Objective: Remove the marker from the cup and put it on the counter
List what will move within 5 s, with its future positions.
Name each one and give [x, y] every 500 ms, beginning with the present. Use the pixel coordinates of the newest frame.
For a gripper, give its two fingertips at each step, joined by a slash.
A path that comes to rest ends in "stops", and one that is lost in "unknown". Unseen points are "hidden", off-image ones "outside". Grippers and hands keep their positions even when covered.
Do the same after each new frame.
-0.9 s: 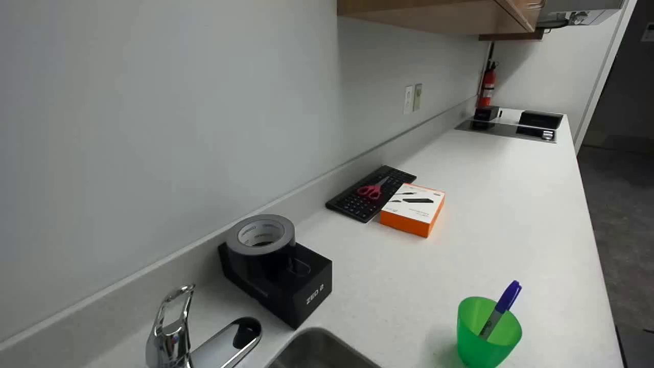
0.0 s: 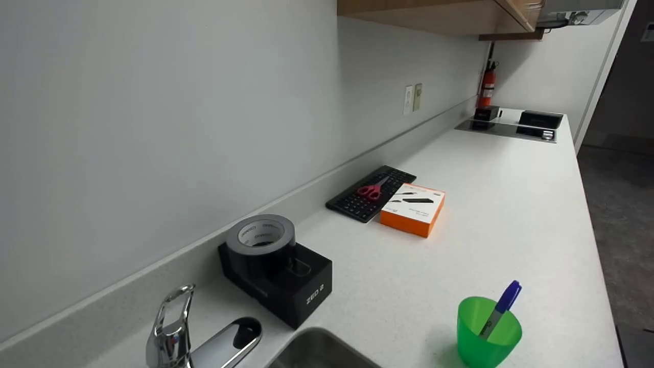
black robot gripper: outside [568, 273]/[572, 220] [560, 295]/[568, 235] [569, 285]/[573, 235] [536, 267]/[543, 232] [524, 277]/[533, 246] [523, 279]/[531, 248] [511, 294]/[519, 262] [506, 317]/[514, 285] [502, 322]/[508, 297] [499, 317]/[502, 304]

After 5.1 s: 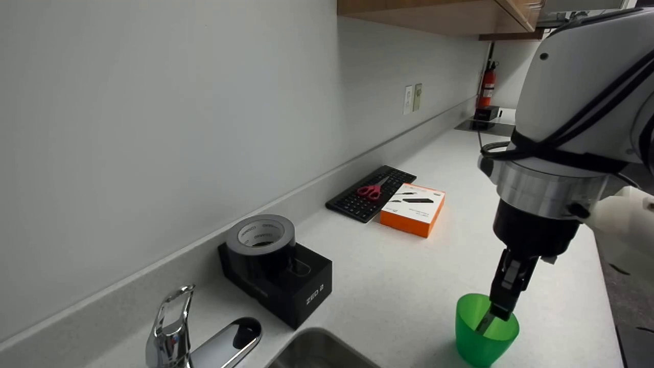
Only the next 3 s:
gray marker with purple cap: [493, 312] [487, 301] [478, 266] [477, 226] [467, 228] [448, 253] [434, 265]
green plastic cup: [485, 330] [480, 319] [469, 313] stops
black robot gripper: [499, 315]/[501, 305] [497, 305]/[499, 295] [493, 267]/[495, 258] [492, 225]/[491, 218] [474, 229]/[475, 222] [453, 261]/[459, 254] [435, 272]/[465, 261]

